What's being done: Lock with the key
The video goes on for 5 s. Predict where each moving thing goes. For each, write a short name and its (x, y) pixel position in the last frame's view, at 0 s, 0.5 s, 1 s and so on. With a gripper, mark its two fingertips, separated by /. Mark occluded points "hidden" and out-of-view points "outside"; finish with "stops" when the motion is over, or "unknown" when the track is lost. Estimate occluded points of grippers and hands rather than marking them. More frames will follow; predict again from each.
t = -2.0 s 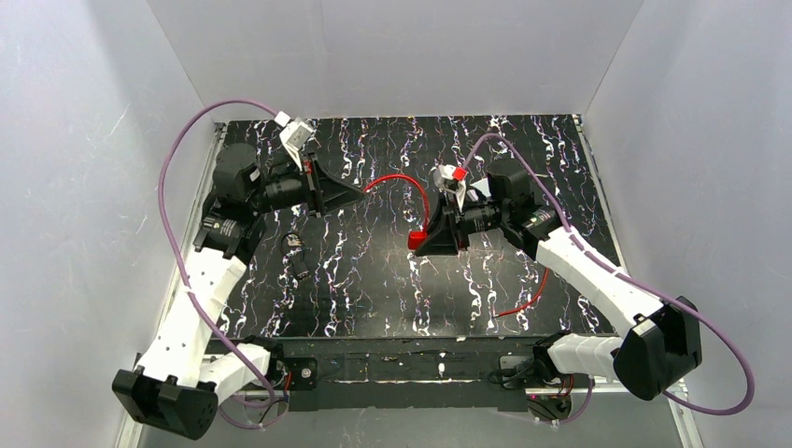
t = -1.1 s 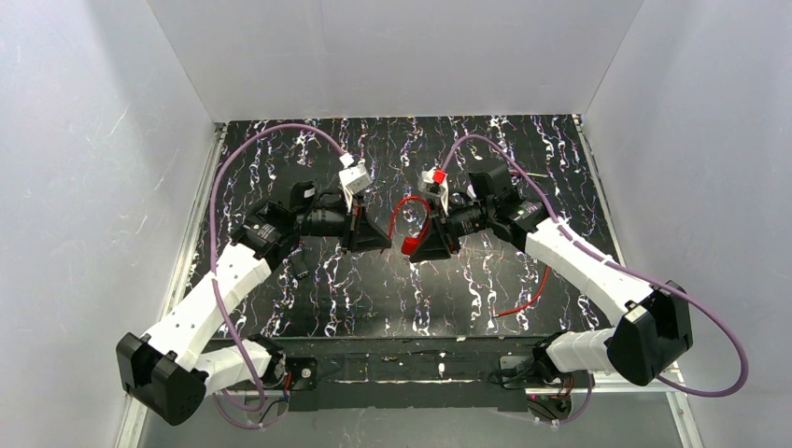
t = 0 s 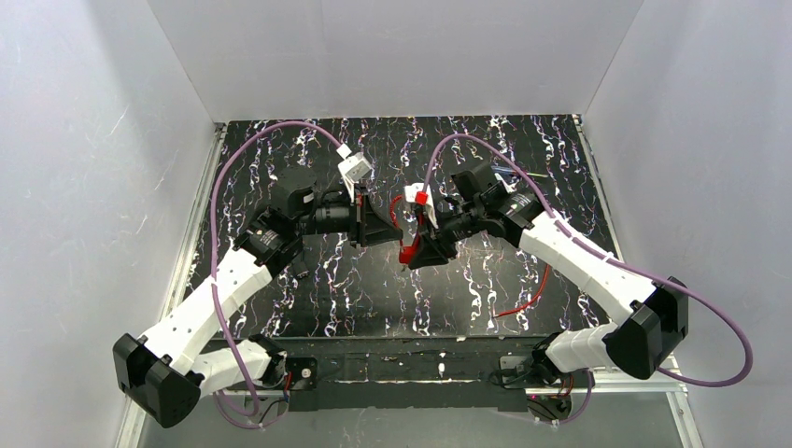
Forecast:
red cable padlock: (407, 228) (406, 230) (404, 237) (406, 249) (405, 246) (400, 230) (396, 218) (395, 210) stops
small metal key: (403, 267) (403, 270) (404, 274) (411, 284) (410, 281) (404, 268) (403, 259) (404, 255) hidden hidden hidden
left gripper: (402, 236)/(402, 231) (402, 238)/(402, 233) (402, 250)/(402, 245) (406, 262)/(406, 257) (402, 259)/(402, 254) (396, 244)/(396, 239) (392, 232)/(392, 227) (392, 227)/(390, 222) stops
right gripper: (408, 269)/(415, 249) (407, 271)/(413, 250) (409, 274)/(414, 254) (416, 284)/(418, 264) (415, 281)/(417, 261) (412, 266)/(414, 242) (407, 253)/(410, 226) (398, 248)/(403, 226) (395, 248)/(401, 229) stops

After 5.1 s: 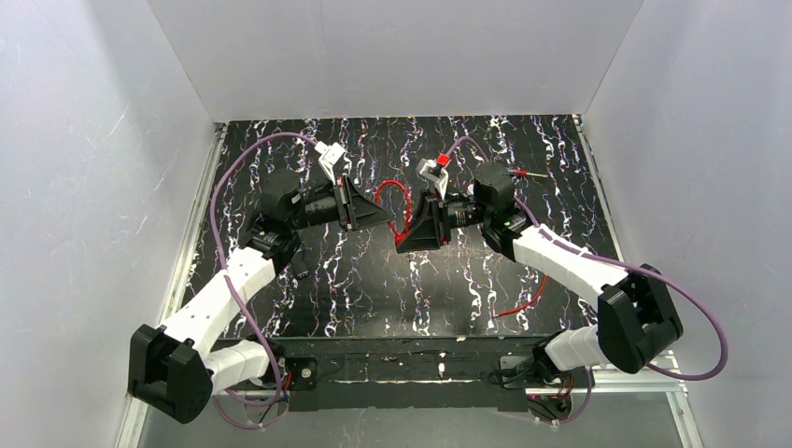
red cable padlock: (395, 209) (406, 174) (417, 142) stops
left gripper: (392, 220)/(391, 215) (385, 200)/(383, 195) (380, 184)/(378, 177) (390, 183)/(386, 177) (404, 175)/(399, 167) (405, 177)/(400, 168) (407, 178)/(403, 170) (403, 180)/(399, 172) stops
right gripper: (396, 251)/(402, 234) (400, 215)/(406, 201) (403, 179)/(409, 169) (399, 166)/(406, 157) (398, 166)/(404, 157) (397, 165)/(403, 157) (396, 166)/(403, 157) (397, 167)/(403, 159) (395, 169)/(402, 160) stops

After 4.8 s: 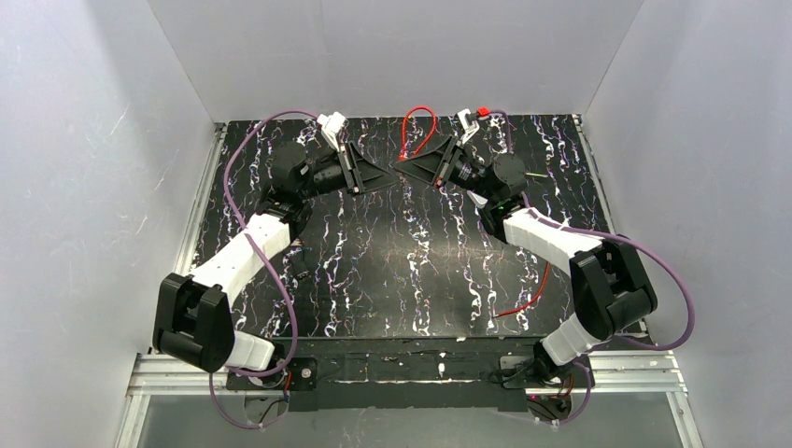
red cable padlock: (416, 136) (412, 139) (413, 140) (412, 139) (415, 131) (379, 186) (344, 237) (336, 248) stops
small metal key: (401, 179) (398, 183) (400, 187) (397, 198) (400, 213) (334, 188) (304, 196) (302, 200) (298, 203) (301, 210) hidden
left gripper: (397, 182)/(395, 176) (400, 183)/(397, 178) (401, 187)/(400, 182) (397, 198)/(396, 193) (400, 213)/(398, 208) (333, 190)/(332, 185) (298, 195)/(296, 190) (296, 199)/(295, 194) (292, 203)/(291, 198) (299, 212)/(299, 207) (332, 225)/(335, 223)
right gripper: (392, 167)/(400, 160) (387, 171)/(395, 163) (390, 173)/(397, 165) (389, 170)/(396, 162) (390, 161)/(397, 152) (369, 219)/(375, 210) (344, 266)/(350, 257) (336, 276)/(343, 264) (333, 274)/(344, 257) (379, 238)/(391, 213) (476, 222)/(489, 203)

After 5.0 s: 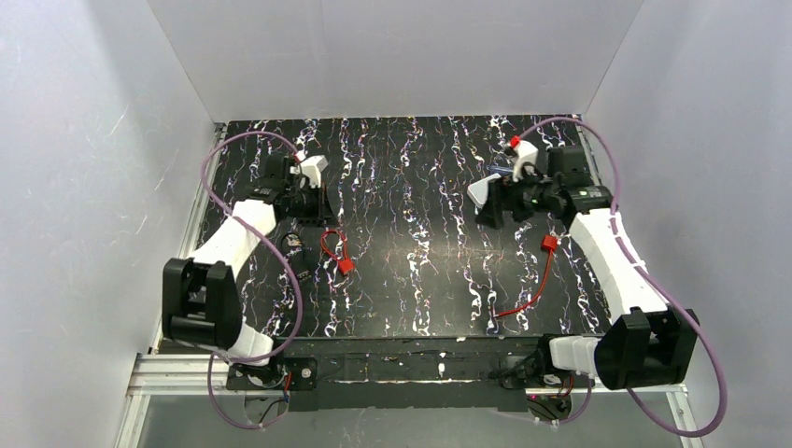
red cable padlock: (537, 281) (537, 281) (537, 281) (537, 281) (537, 281) (537, 281) (541, 276) (522, 232) (482, 221) (476, 234) (476, 235)
left gripper: (332, 225)/(335, 223) (329, 233)/(333, 231) (331, 238)/(336, 237) (330, 230)/(346, 227) (329, 224)/(351, 220) (330, 225)/(353, 221) (332, 226)/(355, 222) (334, 237)/(360, 226) (369, 267)/(400, 252) (448, 303)/(447, 234) (458, 297)/(460, 248)
right gripper: (476, 222)/(489, 203) (496, 239)/(507, 219) (517, 250)/(528, 229) (542, 255)/(544, 231) (551, 252)/(547, 234) (549, 252)/(546, 237) (544, 249)/(543, 233) (534, 204)/(539, 186) (498, 196)/(509, 181) (485, 214)/(499, 199) (488, 220)/(496, 204)

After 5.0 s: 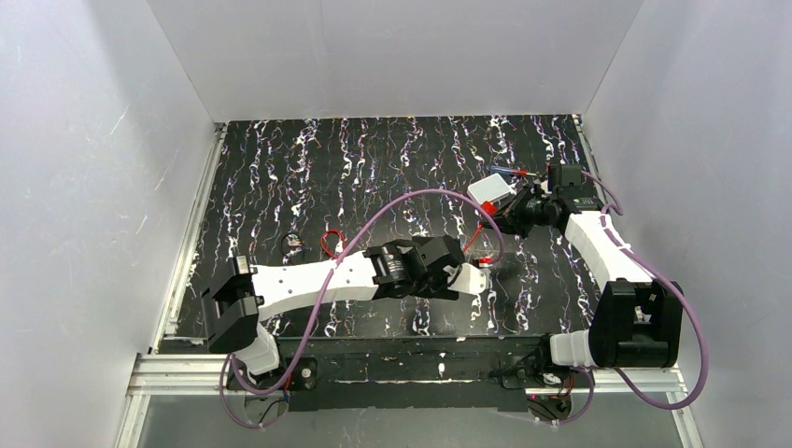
red cable padlock: (476, 235) hidden (434, 269) (433, 262) (428, 240) (424, 221) (419, 212) (428, 214) (425, 208) (415, 208) (408, 226)
left gripper: (458, 297)/(460, 248) (442, 262)/(443, 246) (415, 243)/(416, 235) (406, 244)/(405, 235) (400, 232)/(398, 223) (395, 216)/(392, 207) (395, 211)/(390, 202) (400, 210)/(395, 200) (395, 205)/(391, 195) (380, 222)/(365, 193) (326, 228)/(360, 217)
right gripper: (488, 220)/(496, 204) (479, 224)/(483, 200) (479, 217)/(474, 195) (475, 235)/(485, 200) (467, 242)/(479, 206) (459, 243)/(471, 211) (454, 249)/(461, 214) (442, 256)/(448, 220) (437, 243)/(444, 226) (441, 245)/(447, 228) (449, 257)/(454, 238)

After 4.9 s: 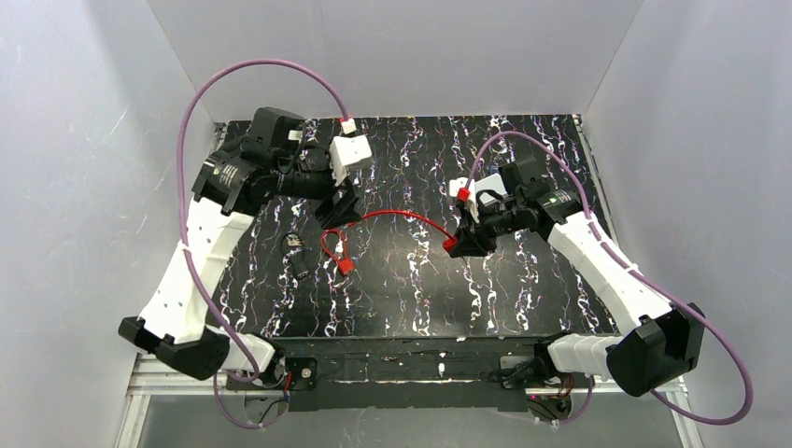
red cable padlock: (407, 225) (410, 228) (409, 225) (411, 211) (402, 192) (406, 183) (406, 186) (407, 189) (410, 191) stops
left gripper: (325, 228)/(360, 215) (329, 231)/(361, 225) (338, 229)/(363, 228) (369, 230)/(375, 225) (393, 211)/(391, 205) (403, 187)/(401, 182) (402, 192)/(401, 187) (404, 197)/(402, 192) (406, 194)/(405, 189) (408, 199)/(407, 194) (410, 200)/(408, 196)
right gripper: (449, 256)/(454, 238) (448, 259)/(454, 242) (446, 256)/(452, 240) (435, 244)/(443, 226) (403, 228)/(410, 211) (399, 225)/(407, 207) (398, 227)/(407, 209) (400, 229)/(409, 211) stops

